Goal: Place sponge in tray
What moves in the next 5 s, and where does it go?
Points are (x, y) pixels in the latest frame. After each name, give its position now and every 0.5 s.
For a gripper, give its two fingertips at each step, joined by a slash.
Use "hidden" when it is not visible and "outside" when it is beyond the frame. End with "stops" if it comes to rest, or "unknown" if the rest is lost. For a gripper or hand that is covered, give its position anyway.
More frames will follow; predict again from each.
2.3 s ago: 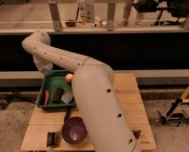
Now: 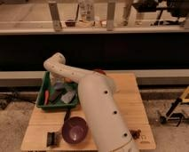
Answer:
blue sponge: (58, 85) (59, 86) (60, 87) (60, 87) (60, 87) (59, 87) (58, 87) (56, 86) stops
robot's right gripper: (64, 80)/(50, 83) (62, 82)/(53, 84) (61, 82)/(53, 84) (61, 82)/(54, 84) (62, 82)/(53, 85) (61, 82)/(54, 85) (63, 80)/(47, 85) (62, 79)/(45, 85) stops

